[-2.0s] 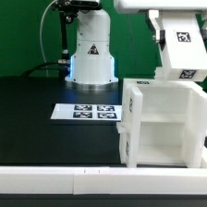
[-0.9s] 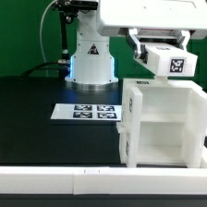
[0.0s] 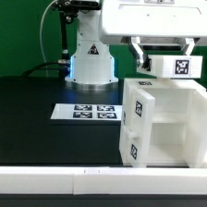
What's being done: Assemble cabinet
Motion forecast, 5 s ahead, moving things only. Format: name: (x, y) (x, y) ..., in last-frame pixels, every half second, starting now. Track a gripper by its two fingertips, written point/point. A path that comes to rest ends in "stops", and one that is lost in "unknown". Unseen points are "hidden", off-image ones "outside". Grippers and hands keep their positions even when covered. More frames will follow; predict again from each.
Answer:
white cabinet top block: (168, 66) (166, 67) (165, 68) (166, 67) (167, 67) (166, 67) (163, 67) (166, 67) (165, 68) stops
gripper: (148, 66)/(181, 66) (142, 67)/(184, 67) (143, 64)/(189, 63) (144, 69)/(191, 64) (150, 70)/(183, 67) (147, 70)/(181, 69) (150, 69)/(179, 69) (156, 69)/(170, 70) (161, 69)/(164, 71) (168, 70)/(161, 74) (174, 49)/(186, 52)

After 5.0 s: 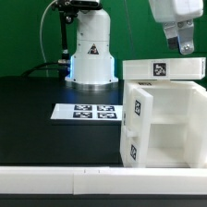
white cabinet top block: (164, 69) (164, 69) (164, 69) (164, 69) (164, 69) (164, 69) (167, 69) (169, 69) (165, 69) (165, 70) (167, 70)
gripper: (174, 49)/(186, 52) (162, 49)/(201, 47) (156, 51)/outside (161, 57)/(205, 50) (165, 60)/(189, 52) (158, 70)/(184, 62) (157, 68)/(183, 63) (150, 67)/(185, 65) (149, 67)/(184, 65) (152, 68)/(177, 66) (157, 67)/(168, 67)

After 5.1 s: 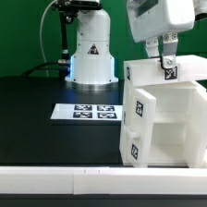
gripper: (157, 67)/(168, 67) (153, 52)/(192, 54) (147, 50)/(199, 50) (150, 50)/(199, 47) (163, 60)/(188, 57) (175, 59)/(170, 57) (178, 73)/(158, 68) (169, 72)/(160, 69) (159, 71)/(170, 71) (150, 71)/(177, 71) (147, 70)/(182, 71)

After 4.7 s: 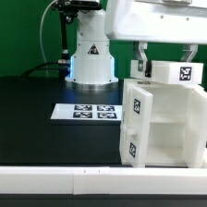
gripper: (148, 71)/(179, 72) (149, 70)/(183, 70) (152, 70)/(180, 70) (161, 72)/(174, 71) (159, 67)/(186, 68) (155, 60)/(201, 60) (154, 62)/(203, 58) (164, 59)/(195, 56) (172, 60)/(183, 56) (175, 74)/(163, 65) (169, 77)/(163, 70)

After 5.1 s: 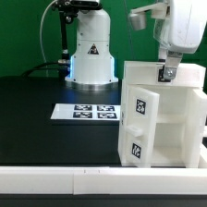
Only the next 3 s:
gripper: (169, 77)/(163, 70) (162, 76)/(170, 71) (152, 74)/(180, 73) (148, 73)/(182, 74) (148, 73)/(180, 76) (152, 73)/(173, 77) (161, 73)/(168, 77)

